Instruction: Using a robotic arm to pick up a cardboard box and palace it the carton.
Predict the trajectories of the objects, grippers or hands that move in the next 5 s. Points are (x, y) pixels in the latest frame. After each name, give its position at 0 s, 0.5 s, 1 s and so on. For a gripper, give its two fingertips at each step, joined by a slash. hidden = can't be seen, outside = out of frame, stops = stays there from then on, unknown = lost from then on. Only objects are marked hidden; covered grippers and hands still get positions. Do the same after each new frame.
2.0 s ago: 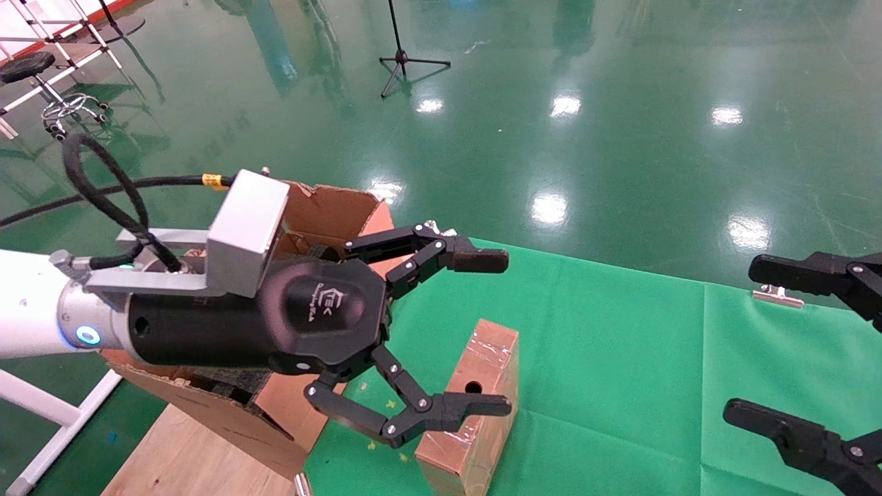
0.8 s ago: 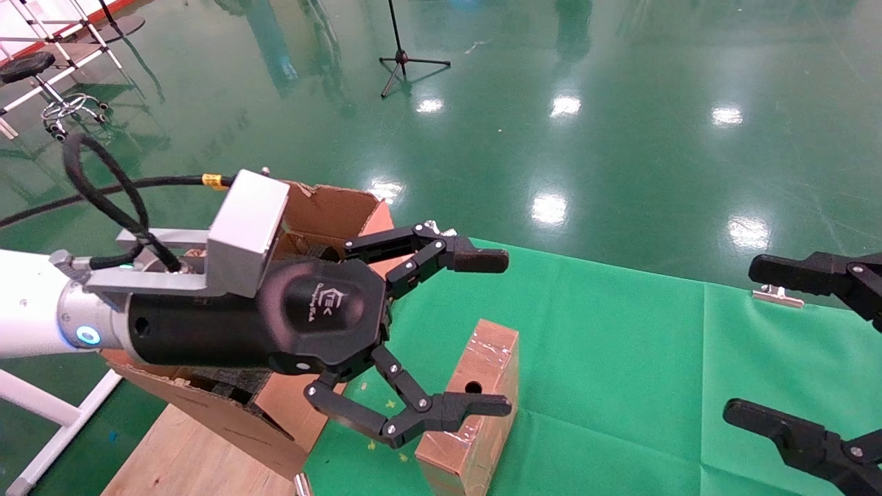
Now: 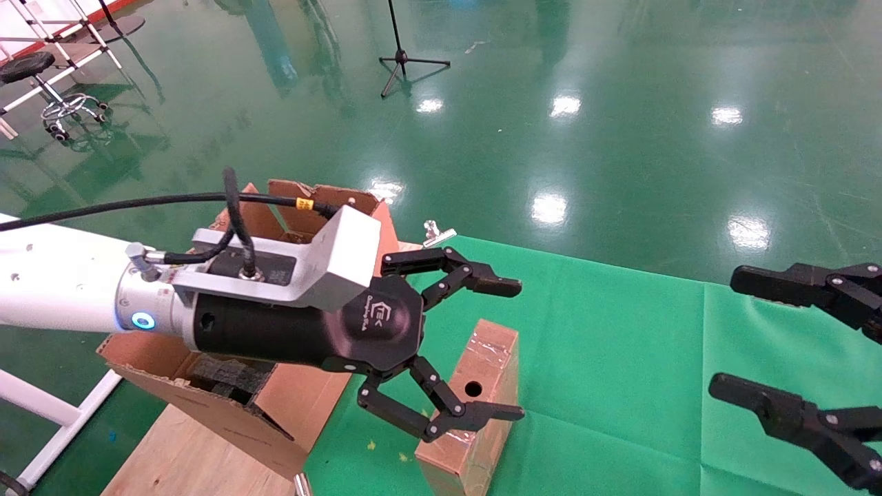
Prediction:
small taped cardboard box: (469, 411) (469, 411) (469, 411) (469, 411) (469, 411) (469, 411) (468, 410) (466, 399) (462, 375) (356, 298) (234, 214)
left gripper: (520, 288)/(522, 413) (521, 233)/(543, 318) (488, 316)/(518, 339) (476, 349)/(510, 375) (465, 383)/(502, 411) (453, 416)/(493, 448) (457, 419)/(492, 446) (458, 407)/(483, 425) (445, 363)/(468, 382) (329, 276)/(349, 294) (197, 182)/(214, 198)
right gripper: (732, 278)/(711, 386) (715, 302)/(704, 349) (715, 318)/(710, 329) (715, 318)/(710, 329) (715, 318)/(710, 329) (715, 318)/(710, 329) (716, 304)/(706, 346) (728, 285)/(709, 374) (746, 271)/(722, 401) (750, 269)/(724, 408) (751, 269)/(725, 411)

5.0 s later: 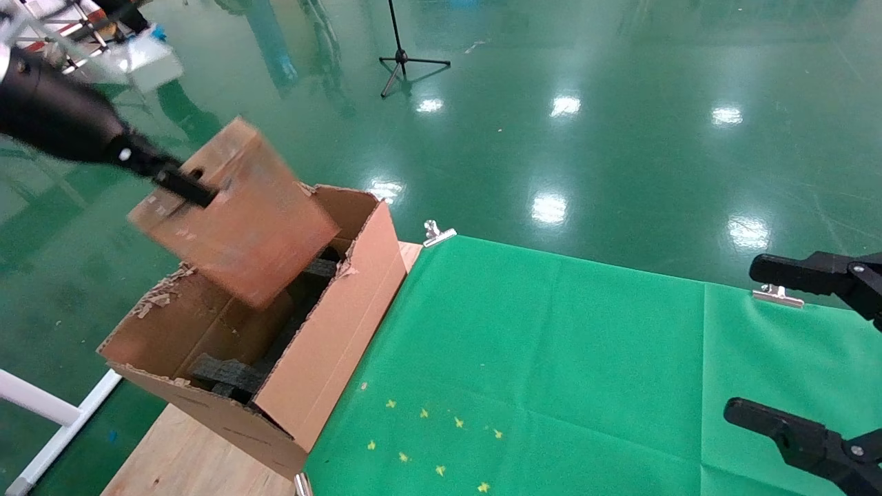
small taped cardboard box: (234, 214) (230, 230) (225, 247) (220, 263) (217, 285) (230, 312) (240, 310) (247, 315) (266, 335) (270, 347) (270, 347)
left gripper: (197, 182)/(214, 198) (200, 195)/(218, 210) (203, 209)/(222, 222) (205, 222)/(226, 234) (205, 250)/(226, 261) (218, 292)/(239, 303) (233, 292)/(254, 303) (241, 297)/(262, 308) (234, 292)/(259, 308) (249, 259)/(281, 272) (256, 214)/(300, 228)

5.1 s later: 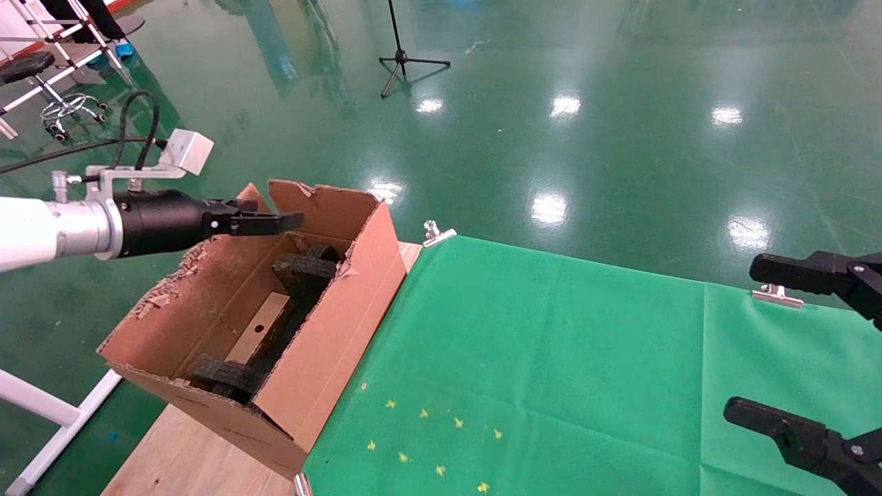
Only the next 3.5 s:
left gripper: (258, 205)/(303, 219) (298, 204)/(341, 224) (365, 210)/(402, 244) (432, 218)/(459, 279) (484, 240)/(498, 346) (511, 268)/(511, 424) (509, 264)/(511, 414) (507, 260)/(510, 405)

